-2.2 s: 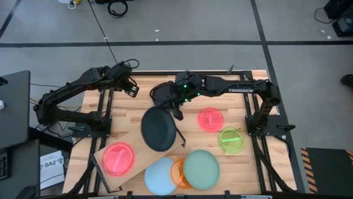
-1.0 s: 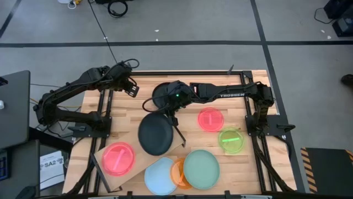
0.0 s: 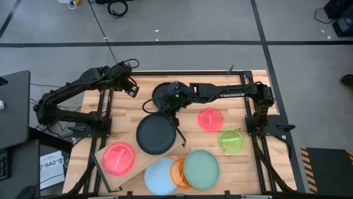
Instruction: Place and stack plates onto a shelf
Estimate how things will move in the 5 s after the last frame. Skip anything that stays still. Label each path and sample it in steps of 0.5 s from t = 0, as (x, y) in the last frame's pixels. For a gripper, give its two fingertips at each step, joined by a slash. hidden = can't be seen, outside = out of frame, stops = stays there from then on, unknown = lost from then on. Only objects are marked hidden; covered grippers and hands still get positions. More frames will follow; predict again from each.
robot's left gripper: (128, 84)/(133, 87) (128, 84)/(133, 87) (128, 84)/(133, 87) (128, 84)/(133, 87) (131, 82)/(136, 84) (142, 84)/(146, 87) (149, 86)/(153, 88) (149, 89)/(154, 90) (151, 89)/(155, 91) (150, 89)/(155, 90) (150, 93)/(154, 94)
robot's right gripper: (158, 115)/(158, 113) (157, 113)/(156, 111) (156, 114)/(155, 109) (158, 108)/(158, 103) (170, 103)/(169, 98) (188, 100)/(188, 95) (205, 101)/(205, 96) (211, 107)/(211, 102) (211, 110)/(212, 106) stops

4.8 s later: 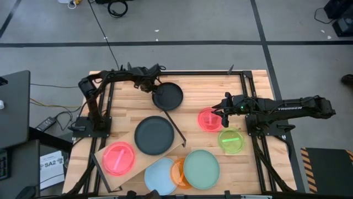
black plate: (168, 96) (167, 96) (167, 96) (166, 94) (166, 90) (169, 81) (167, 87) (160, 112) (156, 127) (154, 129) (153, 129)
robot's left gripper: (150, 92)/(154, 93) (150, 93)/(154, 94) (152, 93)/(153, 94) (152, 93)/(153, 94) (152, 85)/(153, 86) (154, 73)/(155, 73) (152, 79)/(152, 80) (148, 103)/(148, 103) (146, 113)/(146, 114) (145, 113)/(145, 114) (143, 113)/(143, 114)

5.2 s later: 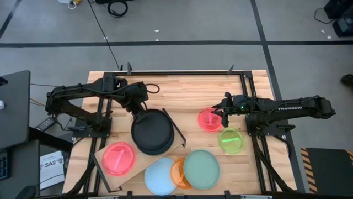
robot's left gripper: (143, 113)/(143, 114) (143, 113)/(143, 113) (145, 115)/(145, 116) (145, 114)/(146, 116) (145, 110)/(147, 114) (144, 108)/(146, 112) (139, 94)/(141, 99) (142, 94)/(144, 98) stops
robot's right gripper: (211, 112)/(212, 107) (211, 112)/(212, 107) (211, 111)/(211, 107) (210, 111)/(211, 107) (210, 111)/(211, 107) (209, 102)/(211, 98) (208, 97)/(210, 94) (208, 102)/(210, 99) (210, 109)/(211, 106) stops

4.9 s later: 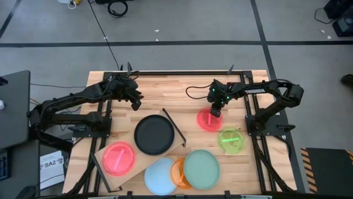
translucent pink plate: (210, 119) (207, 116) (201, 96) (191, 78) (183, 66) (177, 60) (176, 60) (174, 62) (173, 63) stops
robot's left gripper: (141, 94)/(143, 97) (141, 94)/(143, 97) (142, 93)/(144, 96) (146, 82)/(149, 85) (146, 73)/(149, 76) (151, 71)/(154, 74) (156, 66)/(160, 68) (157, 65)/(160, 67) stops
robot's right gripper: (211, 109)/(211, 109) (211, 108)/(211, 107) (207, 86)/(207, 86) (200, 70)/(200, 69) (194, 59)/(195, 59) (191, 55)/(191, 55) (191, 55)/(191, 55) (189, 57)/(189, 57) (188, 60)/(188, 60) stops

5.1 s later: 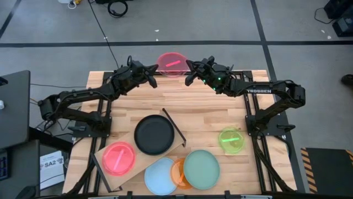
translucent pink plate: (172, 65) (172, 66) (171, 67) (172, 70) (172, 79) (155, 103) (132, 127) (119, 147) (114, 156) (116, 156) (119, 155)
robot's left gripper: (158, 66)/(158, 66) (158, 66)/(158, 66) (158, 66)/(158, 66) (158, 66)/(158, 66) (161, 74)/(161, 74) (143, 97)/(143, 97) (120, 118)/(120, 118) (110, 133)/(110, 133) (107, 143)/(107, 143) (108, 143)/(109, 143) (110, 141)/(111, 142)
robot's right gripper: (186, 61)/(187, 61) (184, 63)/(185, 62) (183, 64)/(187, 60) (196, 67)/(201, 62) (204, 73)/(208, 68) (202, 76)/(206, 71) stops

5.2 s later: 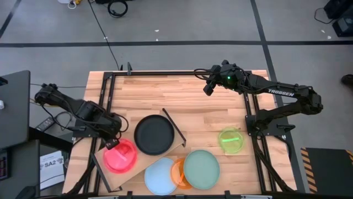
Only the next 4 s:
robot's left gripper: (110, 140)/(112, 143) (110, 140)/(114, 145) (109, 139)/(112, 144) (116, 121)/(120, 126) (124, 110)/(128, 116) (132, 102)/(135, 108) stops
robot's right gripper: (202, 76)/(206, 71) (202, 76)/(206, 71) (200, 79)/(204, 74) (197, 90)/(198, 84) (195, 101)/(196, 96) (199, 121)/(198, 116) (203, 134)/(201, 128) (202, 139)/(201, 134) (204, 145)/(202, 140)

